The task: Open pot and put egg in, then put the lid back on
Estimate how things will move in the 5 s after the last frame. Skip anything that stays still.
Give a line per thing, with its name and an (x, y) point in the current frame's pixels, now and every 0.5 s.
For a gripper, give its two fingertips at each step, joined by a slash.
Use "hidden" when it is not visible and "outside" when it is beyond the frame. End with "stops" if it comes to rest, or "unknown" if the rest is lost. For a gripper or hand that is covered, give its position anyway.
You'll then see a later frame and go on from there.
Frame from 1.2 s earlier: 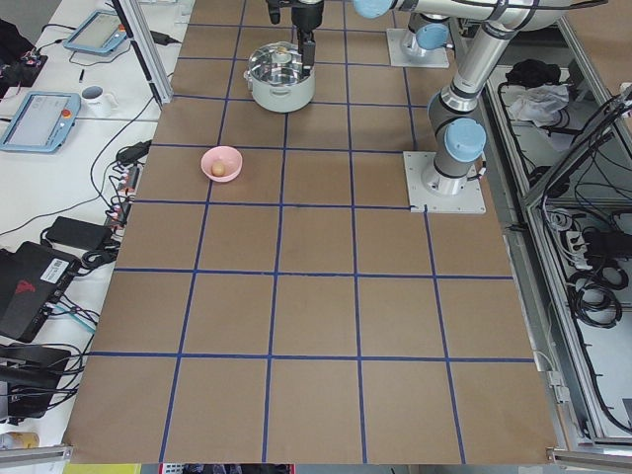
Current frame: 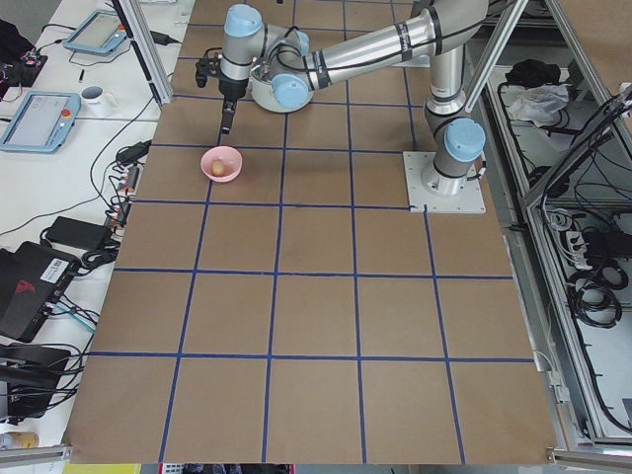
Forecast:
glass pot lid: (280, 62) (280, 62) (280, 62) (280, 62) (280, 60) (279, 58) (278, 55) (287, 19) (291, 1) hidden hidden
robot's left gripper: (226, 132)/(229, 112) (217, 162)/(220, 141) (209, 168)/(214, 148) (214, 173)/(219, 153) (217, 174)/(222, 153) (217, 175)/(222, 154) (218, 175)/(222, 156) (218, 176)/(223, 158) (219, 176)/(224, 162) stops
robot's right gripper: (282, 4)/outside (278, 38)/(281, 25) (278, 50)/(281, 37) (278, 58)/(281, 45) (281, 60)/(283, 48) (283, 59)/(283, 51) (282, 50)/(282, 42) (286, 11)/(285, 5) outside outside outside

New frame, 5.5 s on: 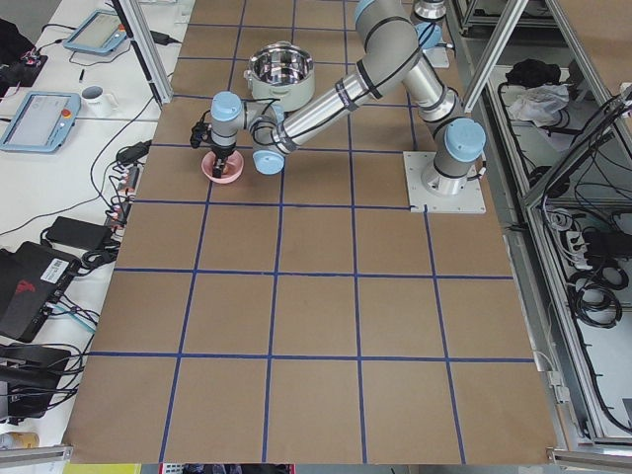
brown egg: (221, 169) (222, 169) (222, 169) (220, 169) (220, 167) (219, 166) (238, 124) (257, 82) (271, 70) (283, 68) hidden
robot's left gripper: (218, 177)/(224, 160) (215, 177)/(221, 159) (215, 178)/(220, 160) (216, 179)/(221, 162) (216, 177)/(220, 166) (215, 172)/(219, 162) (229, 143)/(232, 131) (257, 90)/(258, 79) (279, 72)/(278, 62) (282, 70)/(280, 59) (281, 61)/(279, 42)

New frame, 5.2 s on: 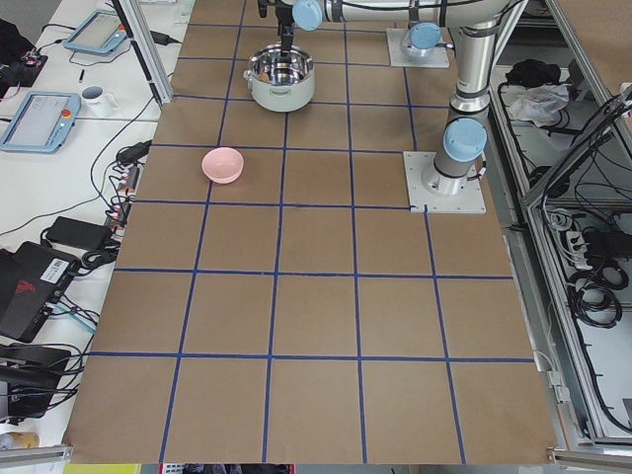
glass pot lid: hidden hidden hidden (279, 46) (281, 52) (282, 58) stops
robot's left gripper: (284, 56)/(281, 36) (310, 57)/(305, 38) (322, 66)/(317, 48) stops
robot's right gripper: outside outside (287, 21)/(285, 14) (283, 42)/(281, 35) (283, 51)/(281, 44) (284, 55)/(282, 48) stops

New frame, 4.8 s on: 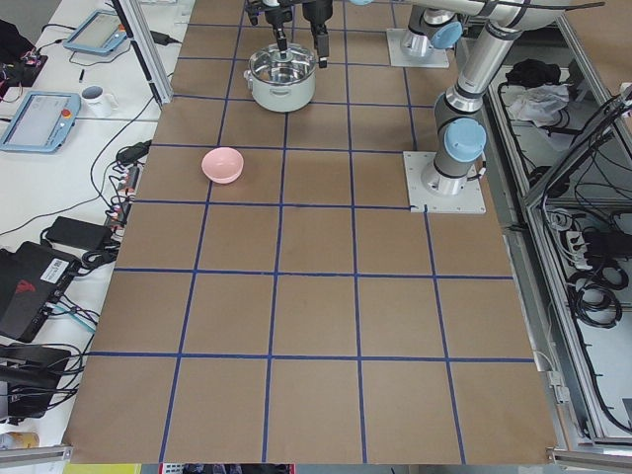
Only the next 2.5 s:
robot's right gripper: (286, 60)/(284, 53) (283, 58)/(281, 51) (280, 58)/(278, 49) (281, 51)/(277, 38) (286, 8)/outside outside

